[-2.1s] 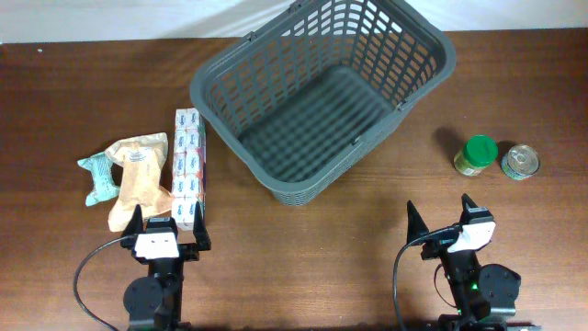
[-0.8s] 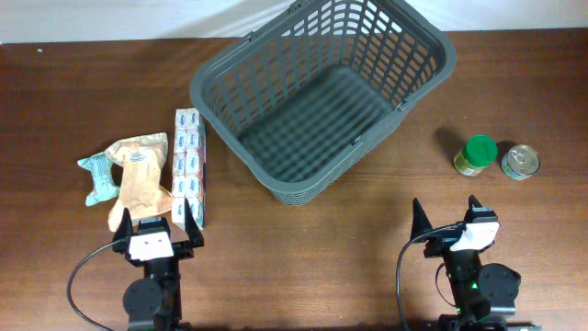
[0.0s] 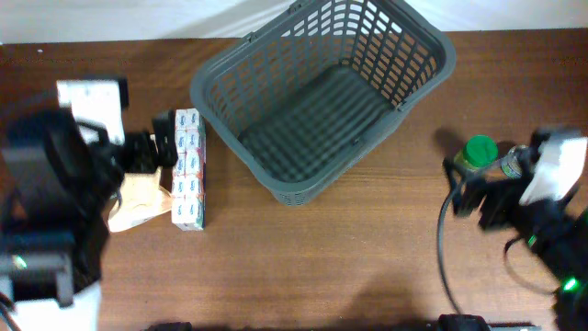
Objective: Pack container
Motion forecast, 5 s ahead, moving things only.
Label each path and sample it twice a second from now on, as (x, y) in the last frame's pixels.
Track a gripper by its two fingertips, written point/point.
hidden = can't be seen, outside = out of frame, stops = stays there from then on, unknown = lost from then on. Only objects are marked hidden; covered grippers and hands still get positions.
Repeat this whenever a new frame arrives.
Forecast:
grey plastic basket: (323, 97) (323, 97) (323, 97) (323, 96) (322, 95) (321, 93) (326, 88) (330, 83) (335, 79) (339, 77) (343, 78)
robot's left gripper: (103, 114)/(169, 115) (156, 96)/(181, 101) (248, 159)/(248, 159) (306, 206)/(306, 206) (319, 210)/(319, 210) (317, 205)/(317, 205) (305, 196)/(305, 196) (283, 179)/(283, 179) (264, 159)/(264, 159) (256, 144)/(256, 144) (242, 139)/(242, 139)
robot's right gripper: (448, 161)/(508, 151) (472, 84)/(497, 83) (445, 59)/(445, 59) (432, 45)/(432, 45) (428, 55)/(428, 55) (431, 63)/(431, 63) (430, 75)/(430, 75) (430, 86)/(430, 86) (426, 93)/(426, 93) (412, 98)/(412, 98) (416, 105)/(416, 105)

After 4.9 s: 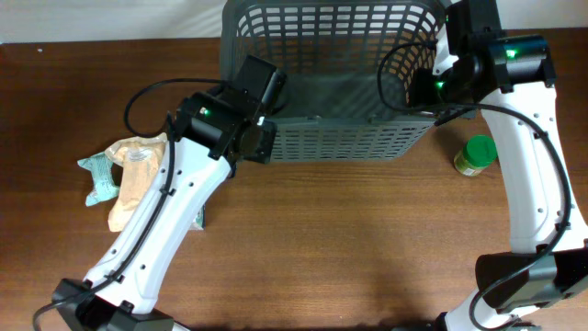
tissue multipack: (188, 169) (188, 169) (188, 169) (188, 169) (188, 169) (189, 169) (185, 142) (179, 109) (192, 41) (251, 48) (322, 74)
robot's left gripper: (245, 139)/(245, 139) (229, 146)/(229, 146) (144, 136)/(159, 135) (165, 149)/(204, 150) (168, 169)/(201, 167) (184, 169)/(201, 168) (193, 170)/(196, 170) (182, 119)/(187, 119) outside (315, 36)/(317, 42) (321, 56)/(323, 75)
robot's right gripper: (417, 106)/(417, 106) (431, 63)/(431, 63) outside outside outside outside stops

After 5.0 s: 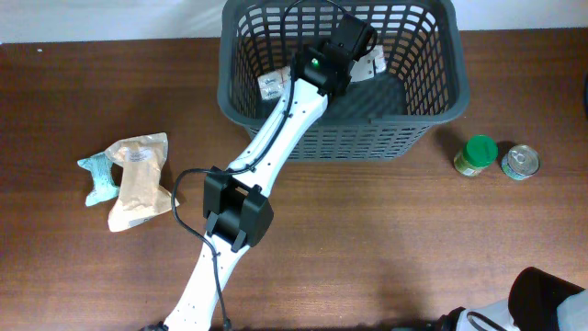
tissue multipack: (322, 74) (323, 92) stops
tan pouch: (141, 181) (141, 181) (141, 181) (141, 181) (141, 181) (171, 138) (209, 83) (247, 29) (354, 43) (356, 95) (359, 121)
robot's left gripper: (321, 56)/(323, 75) outside/(299, 50) (109, 64)/(164, 91) (113, 180)/(152, 177) (123, 178)/(158, 173) (141, 184)/(151, 182) (130, 130)/(130, 130) (201, 2)/(201, 2) (340, 39)/(340, 39) (352, 93)/(352, 93) (351, 68)/(362, 103)

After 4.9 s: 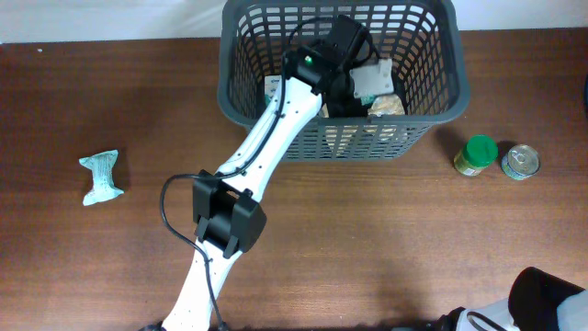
small teal packet: (101, 177) (101, 177) (101, 177) (101, 177) (101, 177) (107, 177) (94, 48) (287, 29) (314, 101) (300, 128) (298, 130)
robot's left gripper: (355, 83)/(360, 115) (253, 11)/(284, 38) (97, 88)/(132, 89) (91, 165)/(119, 157) (96, 175)/(123, 168) (114, 182)/(115, 182) (95, 65)/(97, 65) (291, 26)/(291, 28) (316, 98)/(316, 99) (298, 84)/(310, 123) outside/(285, 46)

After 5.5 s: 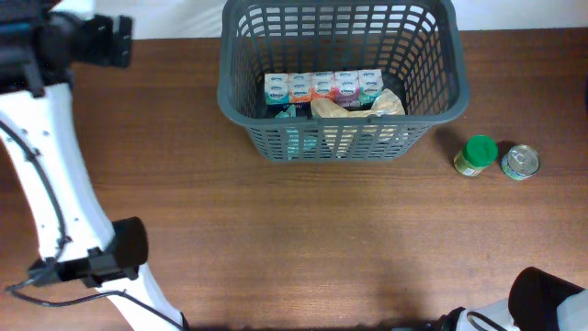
small tin can: (520, 162) (520, 162) (520, 162) (520, 162) (520, 162) (520, 162) (520, 162) (520, 162) (520, 162) (521, 163) (505, 155)
robot's left gripper: (63, 23)/(127, 36) (82, 88)/(134, 88) stops
robot's right gripper: outside (586, 82)/outside (543, 118)/(584, 148) (519, 134)/(554, 162) (512, 140)/(546, 166) (504, 148)/(536, 174) (503, 147)/(534, 174) (504, 152)/(535, 180) (504, 153)/(534, 180) (506, 157)/(529, 177) (512, 162)/(523, 171)

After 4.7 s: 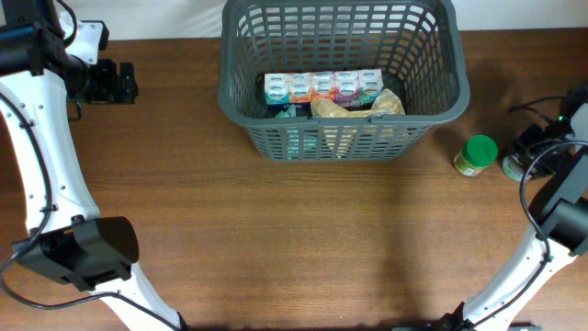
small tin can: (521, 164) (494, 150) (485, 143) (486, 143) (487, 144) (488, 145) (490, 145) (501, 150) (522, 143) (551, 110) hidden
robot's right gripper: (510, 160)/(526, 173) (511, 162)/(523, 172) (512, 140)/(534, 161) (508, 86)/(536, 108) (487, 110)/(517, 131) (472, 136)/(501, 155) (477, 141)/(498, 154) (482, 142)/(502, 156) (500, 150)/(520, 166) (528, 118)/(549, 136) (490, 37)/(522, 50)

